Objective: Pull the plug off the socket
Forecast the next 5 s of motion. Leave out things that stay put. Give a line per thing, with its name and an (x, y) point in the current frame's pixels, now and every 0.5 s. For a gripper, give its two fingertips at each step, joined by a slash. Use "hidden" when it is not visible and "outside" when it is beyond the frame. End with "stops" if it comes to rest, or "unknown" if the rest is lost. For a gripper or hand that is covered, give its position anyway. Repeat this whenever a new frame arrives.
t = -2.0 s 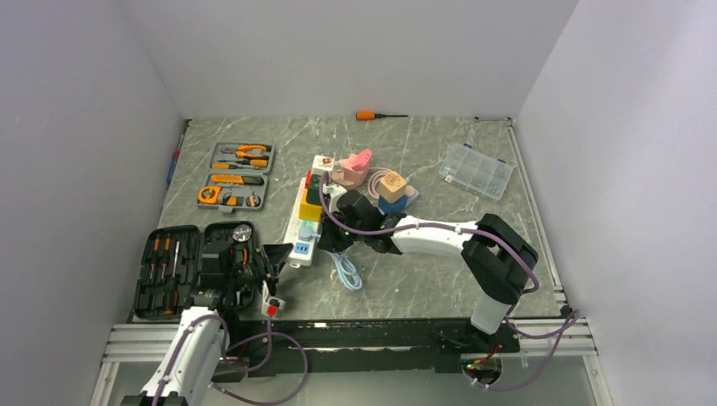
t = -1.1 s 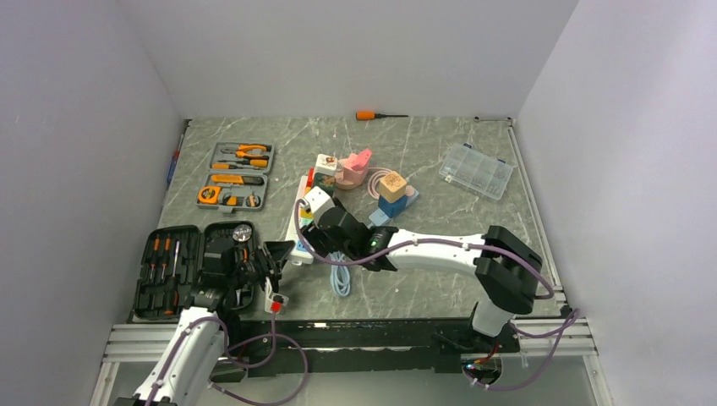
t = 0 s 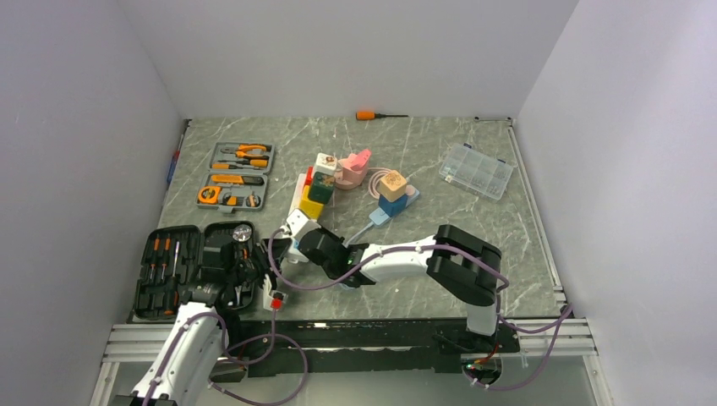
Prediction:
robot's left gripper: (291, 242)/(288, 249) (293, 246)/(290, 253) (290, 245)/(287, 252) (290, 240)/(287, 247) (289, 251)/(282, 265) (288, 251)/(282, 268) (287, 256)/(284, 273) (288, 235)/(288, 270) (326, 196)/(334, 230) (367, 192)/(382, 216) (380, 201)/(397, 222)
robot's right gripper: (321, 233)/(322, 232) (323, 237)/(324, 235) (333, 221)/(335, 220) (348, 258)/(350, 256) (349, 283)/(370, 271) (371, 238)/(400, 234) (388, 226)/(417, 227) (398, 223)/(428, 228) (415, 203)/(442, 215) (428, 197)/(453, 212) (429, 198)/(454, 214)

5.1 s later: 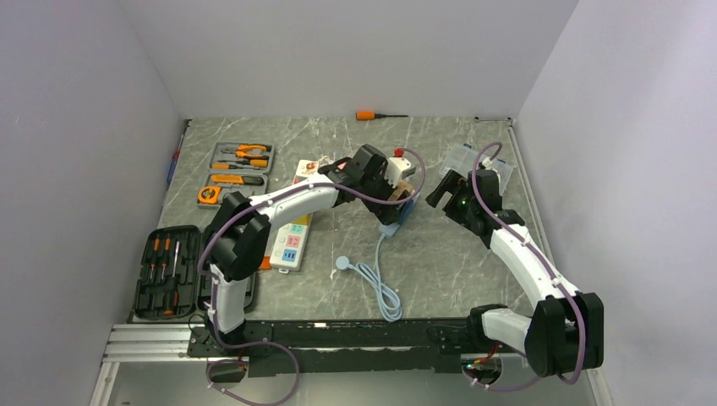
robot's left gripper: (381, 199)/(399, 220) (380, 204)/(398, 224) (387, 206)/(407, 223) (395, 206)/(400, 211) (384, 202)/(394, 210) (359, 191)/(370, 217) (327, 206)/(330, 238) (300, 205)/(306, 240) (278, 203)/(283, 241) stops
robot's right gripper: (428, 198)/(454, 214) (427, 197)/(452, 213) (426, 196)/(451, 212) (424, 201)/(449, 216) (424, 206)/(448, 221) (425, 184)/(447, 201) (421, 174)/(441, 191) (414, 178)/(436, 194) (402, 209)/(427, 222) (378, 232)/(407, 239) (381, 236)/(392, 237)

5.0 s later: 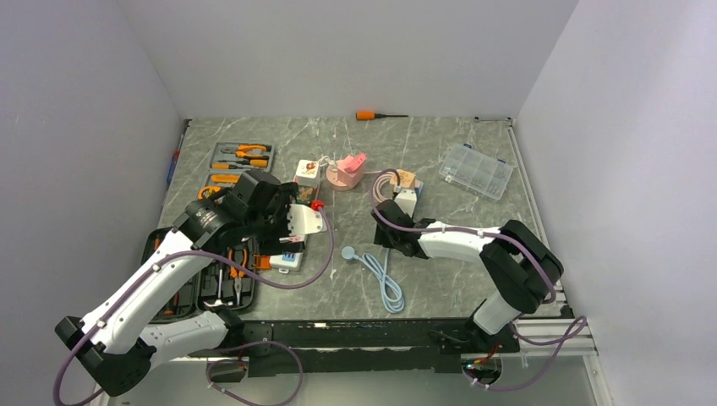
light blue round plug: (348, 253) (348, 253) (348, 253) (348, 253) (346, 253) (343, 253) (343, 253) (343, 253) (338, 253) stops
blue and tan cube adapter: (404, 191) (407, 192) (407, 192) (407, 192) (404, 191) (401, 191) (398, 191) (392, 187) (387, 185) (382, 189) (385, 202)
robot's left gripper: (282, 202)/(286, 240) (292, 197)/(295, 235) (300, 193)/(299, 231) (327, 185)/(320, 220) (366, 170)/(358, 203) (392, 156)/(381, 187) (394, 177)/(378, 204) (356, 153)/(346, 188) (326, 163)/(321, 201) (322, 171)/(318, 210) (372, 191)/(362, 223)
robot's right gripper: (379, 235)/(392, 237) (411, 238)/(412, 238) (426, 218)/(439, 225) (427, 181)/(435, 188) (398, 178)/(405, 183) (397, 176)/(415, 186) (406, 197)/(426, 210) (389, 215)/(409, 226) (383, 205)/(399, 216) (394, 215)/(400, 218) (405, 224)/(412, 227)

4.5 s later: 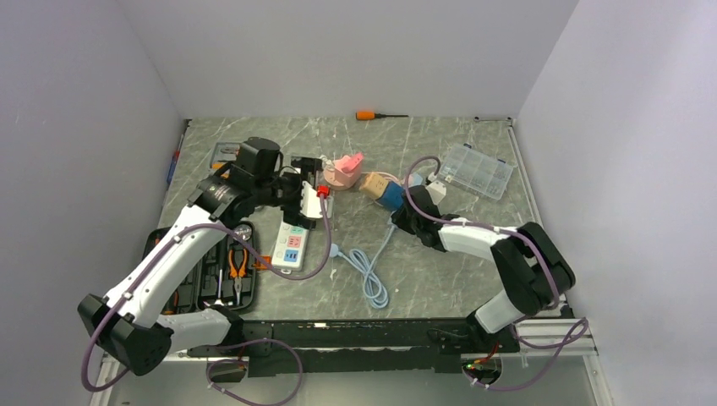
light blue power strip: (407, 200) (410, 203) (413, 205) (413, 205) (413, 205) (413, 205) (409, 206) (403, 206) (400, 206) (407, 212) (416, 218)
blue and tan cube adapter: (382, 191) (385, 202) (388, 209) (389, 209) (387, 210) (386, 210) (382, 211) (375, 212) (372, 211) (381, 215) (390, 219)
pink plug with coiled cable: (388, 185) hidden hidden hidden hidden hidden hidden hidden hidden hidden (395, 207)
robot's left gripper: (324, 172)/(320, 210) (376, 189)/(366, 220) (400, 200)/(389, 230) (406, 188)/(399, 219) (400, 199)/(392, 228) (400, 199)/(395, 221) (396, 199)/(389, 220) (384, 198)/(377, 220) (379, 198)/(374, 220) (366, 193)/(362, 213) (360, 197)/(356, 226)
robot's right gripper: (396, 216)/(402, 219) (405, 225)/(412, 227) (405, 226)/(413, 228) (406, 226)/(413, 228) (406, 226)/(413, 228) (406, 226)/(413, 228) (403, 227)/(410, 229) (395, 228)/(402, 230) (395, 230)/(402, 233) (396, 229)/(403, 232) (409, 240)/(416, 243)

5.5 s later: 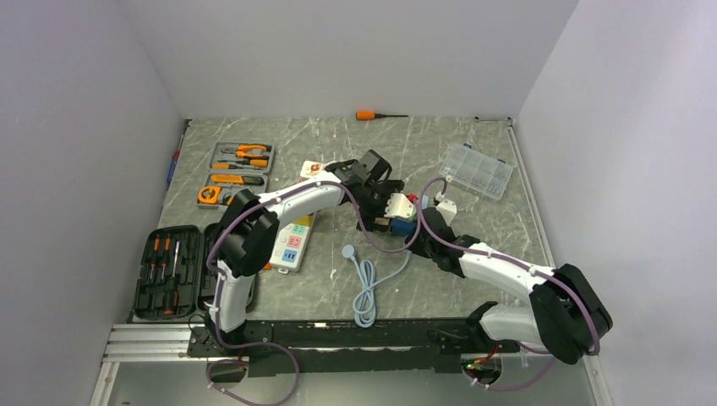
light blue power strip: (419, 220) (418, 220) (417, 219) (415, 216) (414, 215) (413, 215) (412, 214) (411, 214) (411, 213) (409, 211) (404, 207)
blue and tan cube adapter: (395, 223) (394, 221) (393, 220) (390, 221) (388, 220) (386, 218) (386, 217) (385, 216) (384, 214) (381, 213) (373, 212)
robot's left gripper: (387, 202)/(379, 231) (367, 160)/(359, 194) (374, 201)/(366, 233) (402, 194)/(394, 226) (401, 207)/(392, 236) (401, 211)/(397, 232) (399, 210)/(395, 230) (398, 209)/(394, 229) (400, 208)/(396, 228) (399, 206)/(393, 227) (390, 204)/(384, 225)
robot's right gripper: (409, 240)/(416, 243) (411, 241)/(418, 244) (410, 241)/(417, 243) (409, 238)/(416, 240) (406, 236)/(413, 238) (405, 236)/(412, 238) (396, 232)/(416, 238) (394, 233)/(410, 239) (398, 237)/(404, 239) stops

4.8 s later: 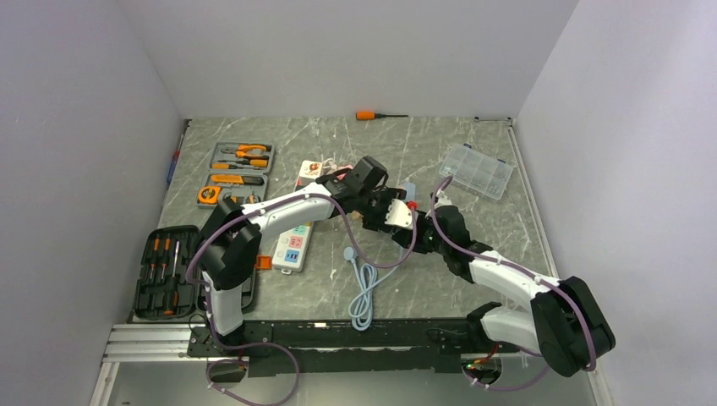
light blue power strip: (407, 209) (399, 206) (413, 215) (426, 215) (424, 207) (414, 199) (397, 191) (388, 189) (386, 192) (385, 195) (385, 198)
blue and tan cube adapter: (375, 214) (366, 208) (332, 218) (339, 213) (341, 234) (342, 244) stops
pink round socket: (342, 183) hidden hidden (354, 184) (356, 187) (349, 186) (335, 181) (329, 179) stops
pink plug with coiled cable: hidden hidden (393, 207) (403, 210) (403, 207) (393, 203) (378, 198) (369, 196) (367, 198) stops
robot's left gripper: (392, 206)/(386, 226) (383, 198)/(376, 218) (349, 213)/(343, 232) (355, 202)/(357, 222) (338, 215)/(351, 226) (346, 209)/(367, 224) (360, 175)/(372, 200) (360, 166)/(370, 188) (367, 176)/(370, 196) (368, 180)/(369, 190) (367, 188)/(367, 202)
robot's right gripper: (396, 236)/(404, 238) (387, 231)/(394, 234) (402, 240)/(410, 243) (415, 239)/(423, 243) (417, 234)/(425, 236) (408, 230)/(415, 232) (387, 215)/(394, 216) (385, 214)/(393, 214) (385, 216)/(392, 215) (383, 219)/(390, 218) (384, 225)/(391, 223)

